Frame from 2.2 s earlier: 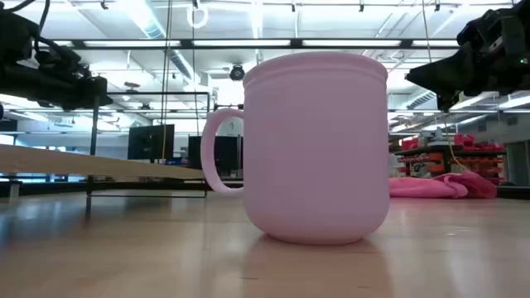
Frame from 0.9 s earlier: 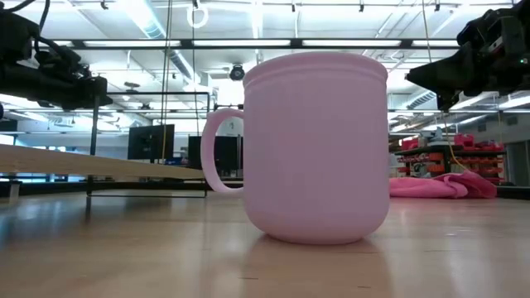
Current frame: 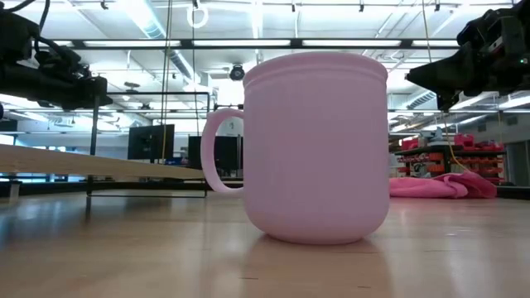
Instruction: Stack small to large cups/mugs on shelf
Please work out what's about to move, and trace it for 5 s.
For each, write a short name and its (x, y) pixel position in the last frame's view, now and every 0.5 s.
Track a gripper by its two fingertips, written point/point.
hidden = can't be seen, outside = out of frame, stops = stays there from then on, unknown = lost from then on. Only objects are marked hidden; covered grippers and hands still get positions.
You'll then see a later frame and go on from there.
robot's left gripper: (108, 102)/(112, 101) (108, 101)/(112, 101) (108, 102)/(112, 101) (108, 102)/(112, 101) (108, 102)/(113, 101) (108, 102)/(113, 101) (108, 102)/(113, 101) (108, 101)/(112, 101) (121, 97)/(124, 93) (134, 60)/(133, 56) (116, 4)/(114, 1)
robot's right gripper: (409, 75)/(406, 78) (409, 75)/(406, 78) (409, 75)/(406, 78) (409, 75)/(406, 78) (409, 75)/(406, 78) (409, 75)/(406, 78) (409, 75)/(406, 78) (409, 75)/(406, 78) (409, 75)/(406, 78) (409, 51)/(407, 56) outside

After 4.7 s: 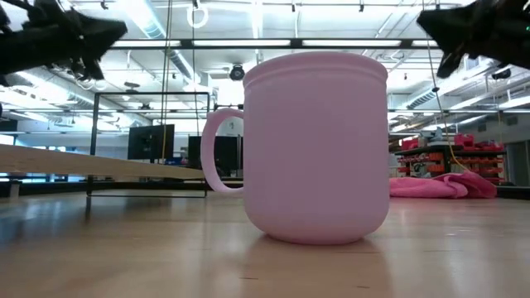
robot's left gripper: (127, 29)/(125, 25) outside outside (119, 6)/(116, 2) (119, 6)/(116, 2) (119, 6)/(116, 2) (119, 6)/(115, 2) (121, 10)/(117, 5) (123, 13)/(119, 8) stops
robot's right gripper: (420, 14)/(416, 20) outside outside (327, 19)/(330, 23) (316, 42)/(319, 45) (298, 36)/(301, 40) (298, 87)/(302, 89) (295, 104)/(300, 107) (294, 108)/(302, 112) (302, 122)/(310, 124) (307, 131)/(314, 133)

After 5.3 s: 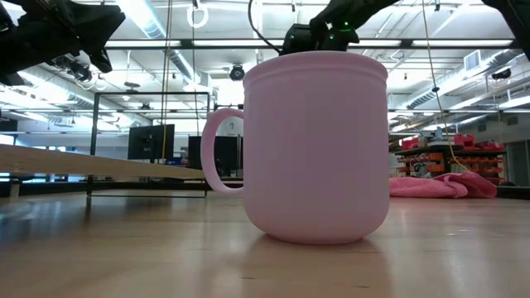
translucent teal cup: hidden hidden (267, 83) (260, 60) (253, 37) (247, 74) (240, 111) (236, 133) (235, 134) (233, 137) (232, 139)
robot's right gripper: (306, 131)/(311, 132) (303, 128)/(304, 128) (277, 60)/(278, 61) outside (270, 17)/(270, 18) (253, 87)/(254, 88) (245, 103)/(246, 103) (244, 103)/(244, 103) stops

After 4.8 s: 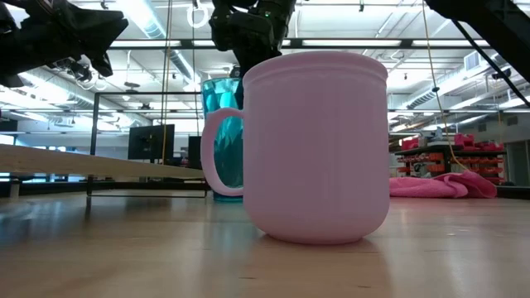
robot's left gripper: (128, 23)/(123, 17) (120, 8)/(113, 0) outside outside outside outside outside (216, 40)/(214, 35) (239, 79)/(237, 75) (232, 96)/(232, 93) (230, 96)/(229, 91)
robot's right gripper: (241, 103)/(243, 106) (241, 104)/(244, 107) (246, 90)/(249, 94) (259, 41)/(262, 47) outside outside outside outside outside outside outside

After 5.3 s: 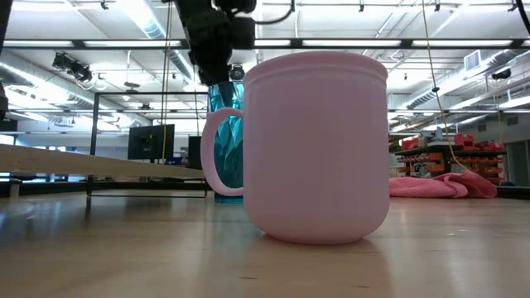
translucent teal cup: (236, 142) (233, 142) (231, 141) (230, 101) (208, 66) (180, 47) (159, 60) (124, 75) (123, 98) (128, 108) (128, 108)
robot's left gripper: (228, 104)/(228, 99) (231, 114)/(231, 110) (235, 108)/(235, 107) (222, 88)/(222, 88) (217, 22)/(217, 22) (194, 18)/(194, 18) (161, 41)/(161, 41) (134, 51)/(134, 51) (134, 72)/(134, 71) (137, 81)/(137, 80) (137, 82)/(137, 78)
robot's right gripper: outside outside outside outside outside (409, 3)/(411, 10) (430, 24)/(431, 31) (420, 16)/(421, 24) (414, 16)/(416, 24) stops

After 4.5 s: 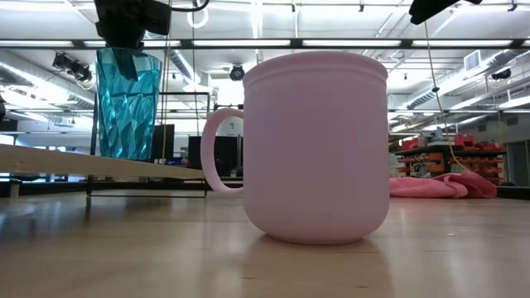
robot's left gripper: (137, 81)/(137, 80) (137, 82)/(137, 78) (137, 82)/(137, 77) (151, 59)/(152, 50) (182, 12)/outside outside outside outside outside outside outside
robot's right gripper: (414, 16)/(415, 24) (412, 15)/(414, 22) (412, 15)/(414, 22) (412, 15)/(414, 22) (424, 23)/(426, 32) (490, 23)/(494, 33) outside outside outside outside outside

